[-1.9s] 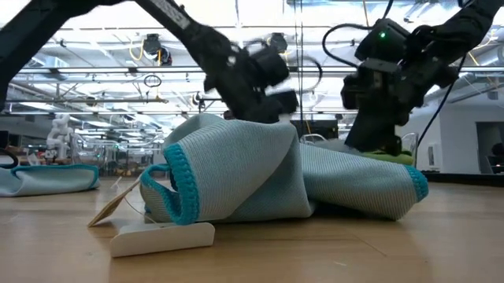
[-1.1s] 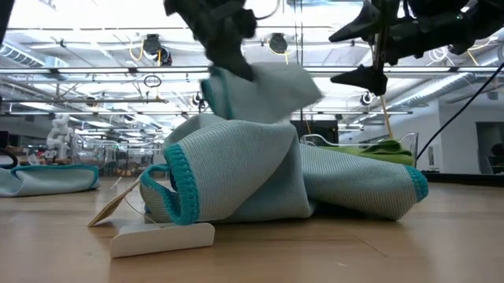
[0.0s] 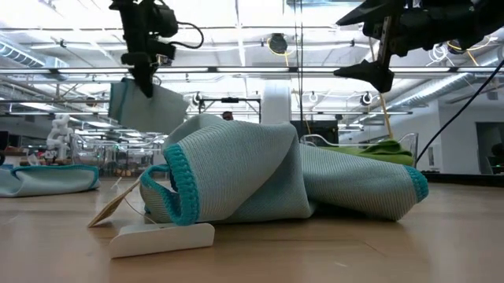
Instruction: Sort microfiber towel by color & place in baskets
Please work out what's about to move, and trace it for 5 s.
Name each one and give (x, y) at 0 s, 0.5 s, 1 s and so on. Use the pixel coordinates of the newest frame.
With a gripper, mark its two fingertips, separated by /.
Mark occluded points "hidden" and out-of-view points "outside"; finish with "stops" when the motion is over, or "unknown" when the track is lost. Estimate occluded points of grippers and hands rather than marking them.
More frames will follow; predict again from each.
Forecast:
folded light blue towel: (147, 108) (138, 122) (126, 147) (127, 156) (128, 162) (132, 167) stops
robot's left gripper: (150, 96)/(149, 96) (140, 112)/(140, 111) (130, 139)/(129, 139) (128, 155)/(128, 155) (131, 159)/(131, 159) (139, 147)/(138, 151) (150, 98)/(158, 99) (155, 43)/(160, 28) (171, 16)/outside (186, 38)/(186, 17) (171, 64)/(173, 36)
robot's right gripper: (335, 24)/(334, 72) (331, 38)/(332, 79) (329, 40)/(332, 80) (329, 39)/(332, 79) (329, 37)/(332, 79) (331, 34)/(332, 77) (333, 40)/(333, 81) (337, 41)/(336, 84) (341, 29)/(342, 76) outside/(350, 47) outside/(362, 48)

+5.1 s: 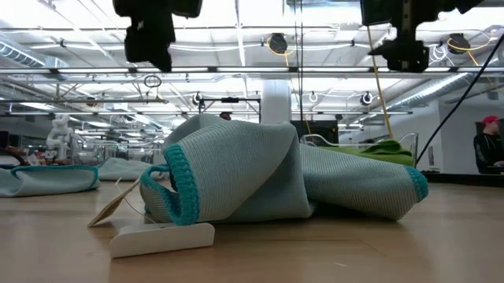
light blue towel with tags: (276, 173) (276, 173) (276, 173) (280, 173) (280, 173) (277, 173) (244, 156) (226, 130) (235, 118) (283, 120) (354, 118)
robot's left gripper: (168, 73)/(172, 45) (177, 114)/(182, 75) (161, 162)/(163, 130) (165, 154)/(160, 136) (176, 160)/(150, 152) (154, 191)/(138, 191) (133, 138)/(133, 138) (195, 7)/(195, 7) outside outside outside
robot's right gripper: outside/(370, 51) outside/(439, 52) outside/(451, 32) outside/(439, 41) outside/(439, 46) outside/(430, 55) (375, 10)/(384, 54) outside/(370, 39) outside/(374, 21) outside outside

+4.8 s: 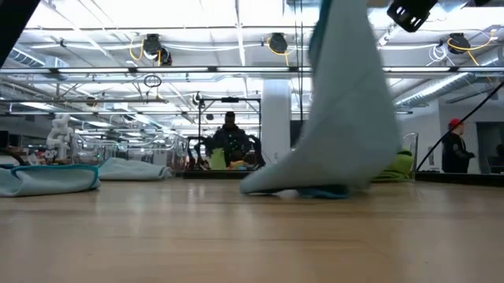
light blue towel with tags: (343, 118) (370, 118) (344, 116) (328, 114) (310, 113) (287, 112) (287, 112) (287, 112) (287, 112) (284, 113) (272, 110)
robot's right gripper: outside outside outside (348, 32)/(343, 55) (315, 77)/(306, 100) (253, 93)/(251, 116) (253, 139)/(247, 157) (257, 159)/(251, 175) (253, 168)/(249, 180) (252, 164)/(252, 165) (287, 96)/(287, 96)

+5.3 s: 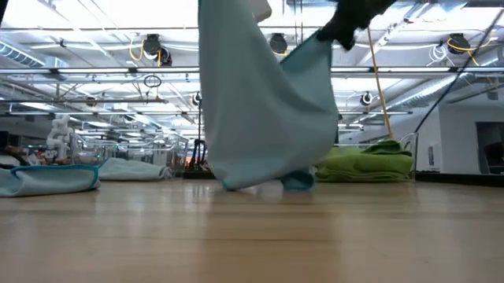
light blue towel with tags: (261, 104) (285, 84) (308, 63) (331, 43) (340, 73) (349, 104) (352, 127) (347, 139) (337, 167) (325, 160) (326, 162)
robot's left gripper: outside outside outside outside outside outside outside outside (233, 77)/(233, 76) (232, 59)/(232, 59) (227, 92)/(227, 92)
robot's right gripper: (316, 40)/(316, 40) outside outside outside outside outside outside outside (428, 99)/(428, 99) (386, 85)/(386, 85) (387, 101)/(387, 101)

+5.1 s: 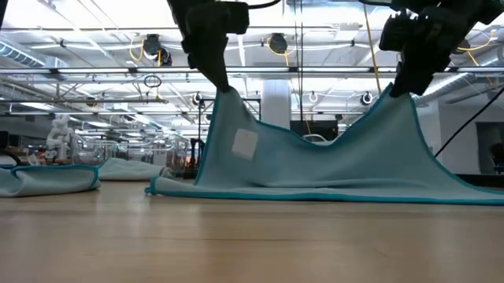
light blue towel with tags: (327, 163) (328, 165) (327, 169) (328, 171) (329, 169) (331, 169) (331, 171) (331, 172) (333, 179) (333, 188) (333, 188)
robot's left gripper: (227, 90)/(227, 90) (215, 119)/(215, 119) (202, 125)/(202, 125) (196, 129)/(196, 128) (190, 123)/(190, 123) (189, 134)/(189, 134) (192, 134)/(192, 134) (192, 133)/(192, 133) (194, 132)/(194, 131) (201, 128)/(199, 123) (212, 133)/(212, 130)
robot's right gripper: (391, 97)/(391, 97) (412, 113)/(412, 113) (441, 122)/(441, 122) (467, 125)/(467, 125) (492, 125)/(492, 125) (499, 124)/(499, 124) (489, 119)/(489, 119) outside outside outside outside

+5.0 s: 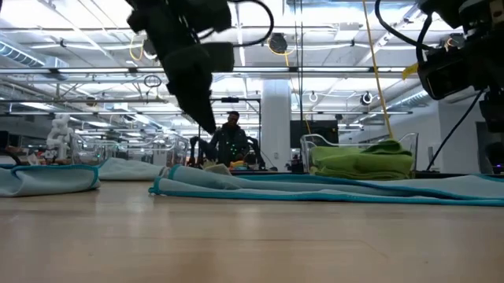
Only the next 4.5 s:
robot's left gripper: (212, 133)/(212, 130) (206, 162)/(205, 161) (186, 171)/(182, 168) (194, 147)/(194, 145) (152, 180)/(151, 179) (165, 191)/(163, 190) (171, 140)/(171, 135) (188, 168)/(188, 164) (183, 176)/(183, 169) (135, 168)/(130, 162)
robot's right gripper: outside outside outside outside outside outside outside (453, 104)/(458, 124) stops

